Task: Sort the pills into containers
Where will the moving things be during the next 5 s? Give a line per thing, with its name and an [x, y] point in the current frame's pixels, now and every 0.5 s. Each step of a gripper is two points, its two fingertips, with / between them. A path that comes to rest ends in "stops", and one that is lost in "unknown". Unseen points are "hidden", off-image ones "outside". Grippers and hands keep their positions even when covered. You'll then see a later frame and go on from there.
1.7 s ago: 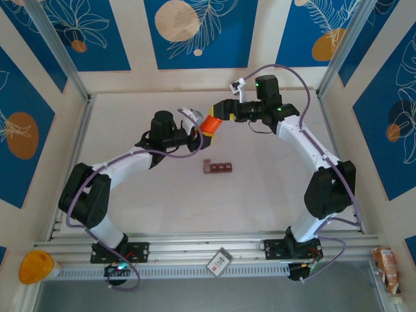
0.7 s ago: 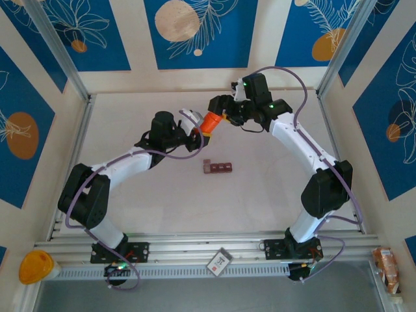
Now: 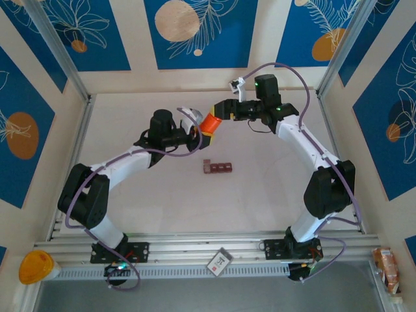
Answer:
robot's left gripper: [209, 128]/[214, 136] [205, 126]/[211, 134] [203, 126]/[210, 135] [204, 128]/[210, 136] [207, 129]/[213, 138] [208, 127]/[214, 135] [204, 126]/[211, 134] [204, 127]/[211, 135] [205, 126]/[212, 133] [207, 125]/[213, 133] [201, 124]/[209, 132]
robot's right gripper: [210, 111]/[218, 111] [218, 103]/[232, 111] [211, 107]/[225, 117] [207, 111]/[218, 119] [211, 113]/[217, 115] [223, 98]/[233, 106] [213, 106]/[227, 117] [209, 110]/[219, 117] [210, 110]/[216, 112] [211, 105]/[221, 110] [213, 104]/[227, 116]

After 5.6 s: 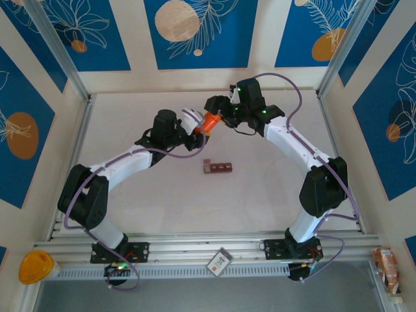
robot's right gripper: [205, 108]/[216, 116] [207, 109]/[215, 114] [204, 108]/[212, 110] [216, 96]/[229, 107] [211, 106]/[224, 117] [208, 112]/[216, 118] [211, 103]/[220, 107] [216, 100]/[228, 110] [210, 107]/[220, 115] [210, 108]/[216, 110] [212, 104]/[220, 107]

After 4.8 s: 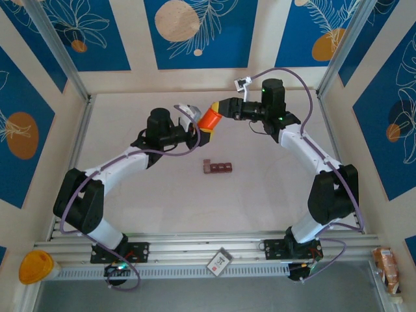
robot's right gripper: [212, 107]/[216, 108] [219, 100]/[231, 109] [213, 103]/[226, 115] [210, 110]/[217, 116] [213, 106]/[217, 108] [222, 94]/[233, 103] [211, 105]/[225, 116] [212, 111]/[219, 117] [211, 102]/[217, 106] [220, 96]/[233, 106] [210, 103]/[223, 113]

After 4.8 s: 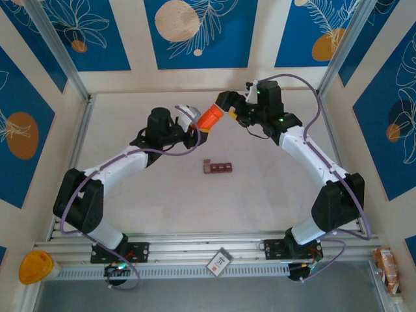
robot's right gripper: [216, 101]/[229, 112] [211, 106]/[219, 113] [215, 104]/[220, 108] [216, 102]/[219, 102] [220, 96]/[230, 102] [214, 102]/[227, 114] [210, 106]/[219, 114] [211, 105]/[217, 110] [213, 102]/[217, 102] stops

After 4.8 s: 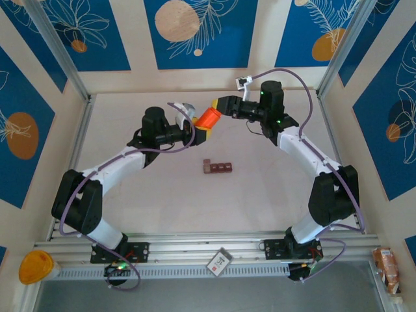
orange pill bottle: [207, 119] [207, 119] [208, 119] [205, 120] [203, 121] [203, 120] [199, 125] [194, 131] [190, 136] [189, 137] [187, 142]
orange bottle cap: [218, 106] [221, 103] [226, 105] [240, 125] [251, 143] [251, 150] [248, 152] [248, 152] hidden hidden hidden
dark red pill organizer: [218, 168] [218, 168] [218, 168] [218, 168] [218, 168] [218, 168] [218, 168] [218, 168] [218, 168] [215, 168] [209, 168]
robot's left gripper: [206, 124]/[211, 131] [206, 124]/[211, 131] [206, 124]/[211, 131] [205, 124]/[211, 131] [201, 125]/[207, 132] [200, 124]/[207, 131] [198, 128]/[205, 135] [189, 136]/[197, 142] [186, 139]/[194, 146] stops
robot's right gripper: [212, 103]/[217, 104] [212, 104]/[218, 104] [219, 97]/[224, 98] [241, 107]/[249, 111] [247, 140]/[257, 144] [248, 145]/[260, 151] [244, 142]/[258, 149] [237, 154]/[243, 156] [235, 162]/[237, 163] [235, 166]/[237, 167] [222, 174]/[224, 175]

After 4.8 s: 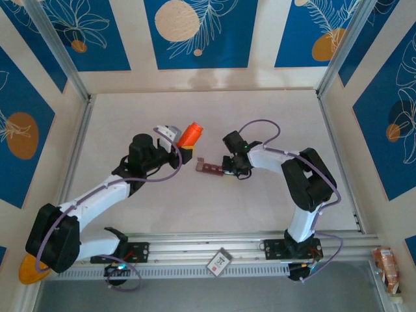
orange pill bottle: [189, 137] [185, 148] [180, 159] [177, 166] [176, 166] [176, 166] [177, 168] [180, 172] [183, 172] [186, 167] [186, 168]
robot's left gripper: [186, 141]/[194, 147] [186, 141]/[194, 148] [178, 156]/[186, 162] [172, 171]/[181, 176] [171, 171]/[180, 176] [171, 171]/[180, 176] [172, 174]/[181, 179] [174, 178]/[183, 182] [178, 179]/[186, 183] stops
robot's right gripper: [228, 171]/[230, 172] [221, 167]/[223, 167] [215, 157]/[229, 157] [198, 159]/[212, 156] [195, 157]/[208, 155] [199, 153]/[212, 152] [201, 150]/[214, 149] [209, 161]/[222, 160] [208, 164]/[221, 162] [209, 166]/[222, 163] [210, 170]/[224, 167]

